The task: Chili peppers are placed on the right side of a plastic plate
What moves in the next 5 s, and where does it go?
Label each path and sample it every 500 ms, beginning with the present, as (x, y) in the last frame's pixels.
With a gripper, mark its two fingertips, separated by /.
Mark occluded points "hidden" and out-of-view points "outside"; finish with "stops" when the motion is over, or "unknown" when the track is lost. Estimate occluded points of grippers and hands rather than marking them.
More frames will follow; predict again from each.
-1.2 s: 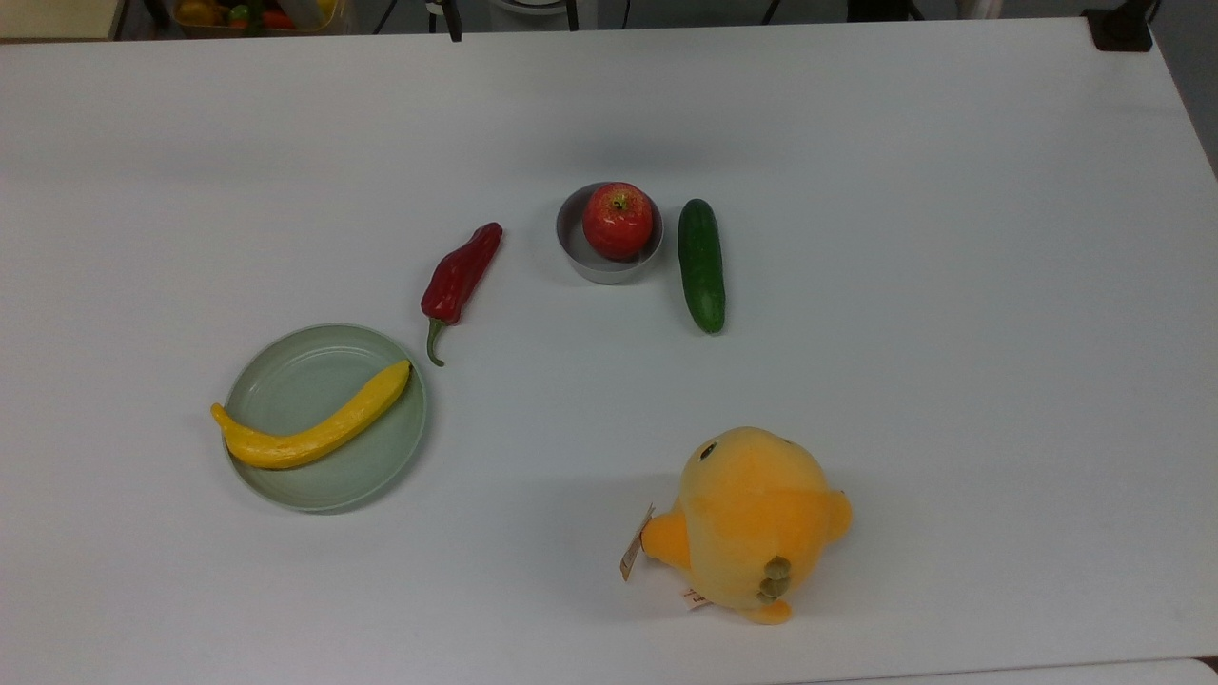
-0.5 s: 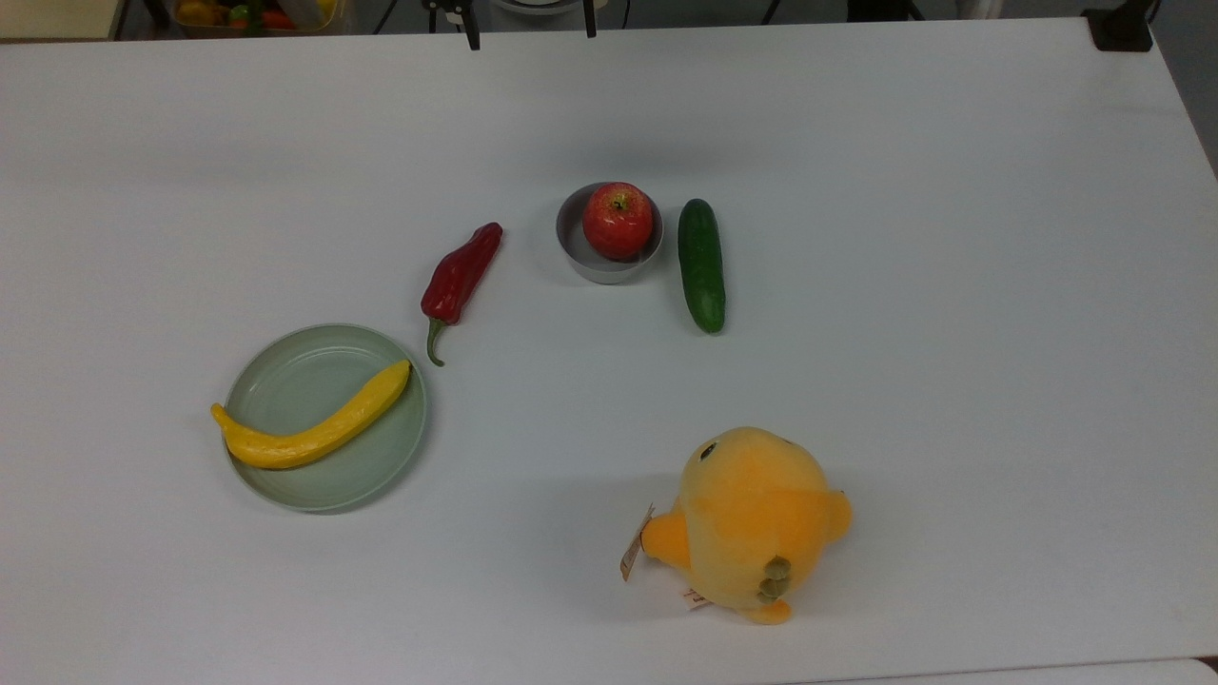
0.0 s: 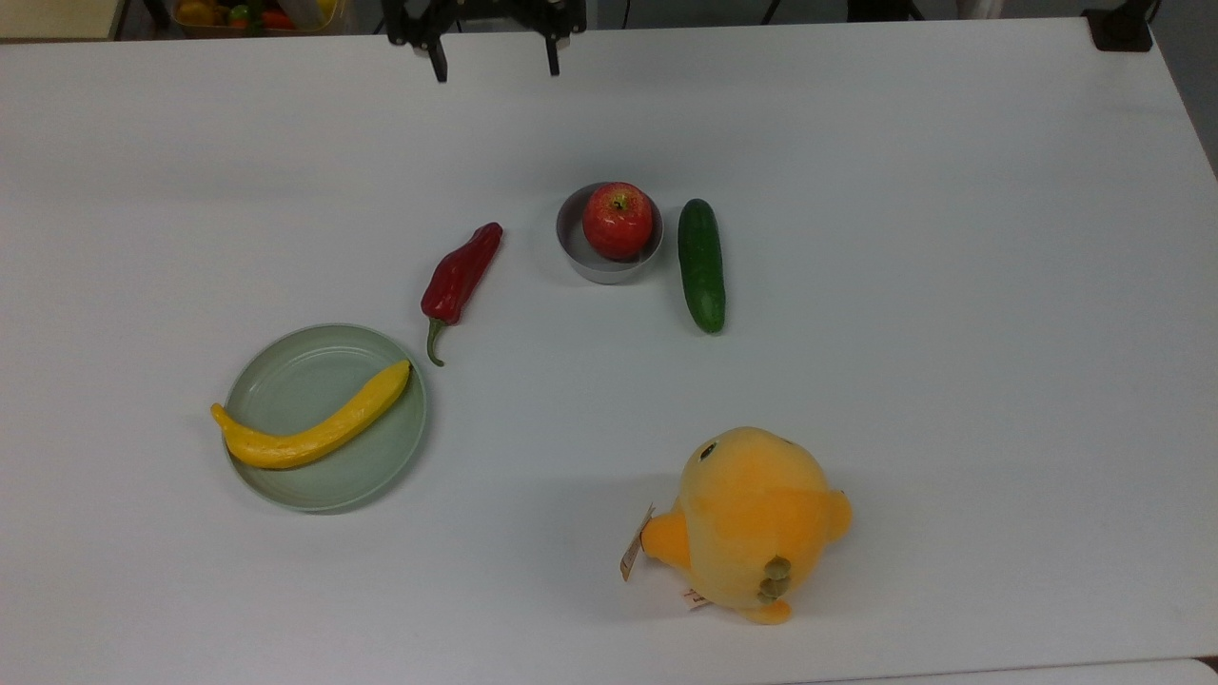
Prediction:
red chili pepper: (457, 282) (457, 282) (457, 282) (457, 282) (457, 282) (453, 282) (445, 278) (434, 244) (361, 204) (228, 212) (145, 312)
gripper: (449, 73)/(551, 65) (435, 124)/(532, 121) (437, 164)/(525, 164) (418, 243)/(499, 248) (407, 272)/(486, 279) (424, 282)/(477, 287) (436, 284)/(466, 287) (430, 248)/(461, 250) (347, 194)/(382, 197) (205, 188)/(242, 188) (117, 303)/(156, 305)

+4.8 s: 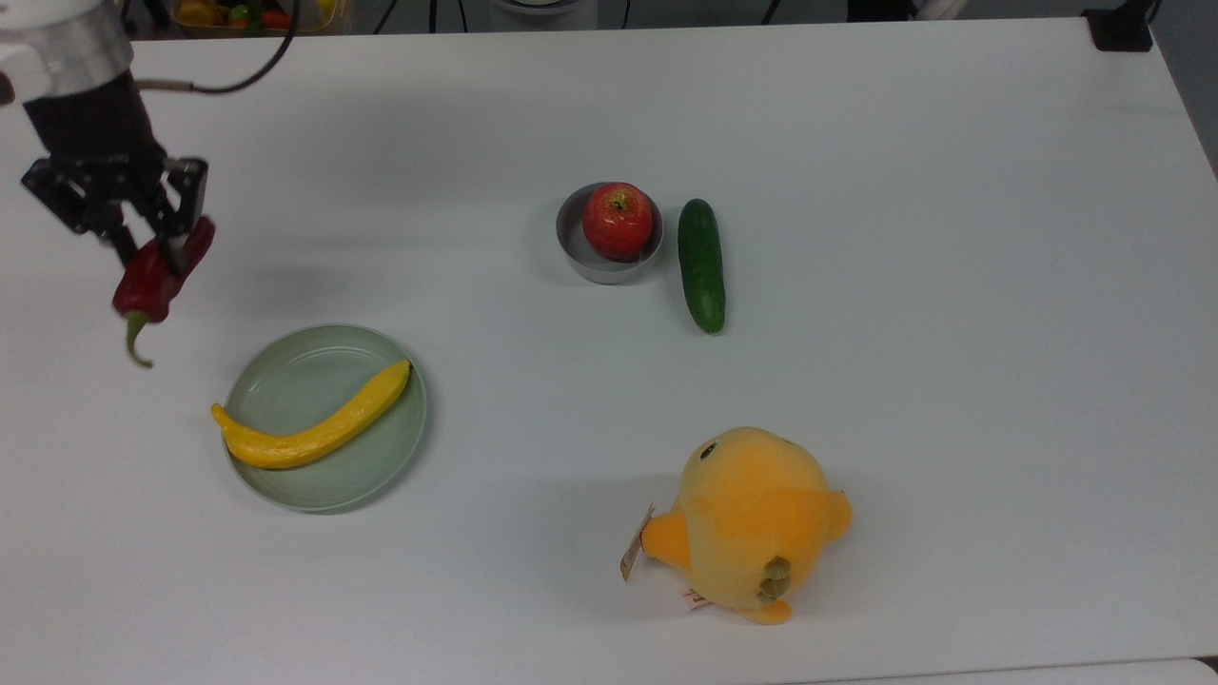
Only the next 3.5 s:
red chili pepper: (158, 276) (118, 382) (140, 424) (157, 445) (175, 449) stops
gripper: (141, 265)/(180, 266) (98, 368)/(136, 373) (124, 417)/(160, 422) (120, 423)/(191, 433) (74, 395)/(175, 410) (82, 206)/(193, 207) outside outside

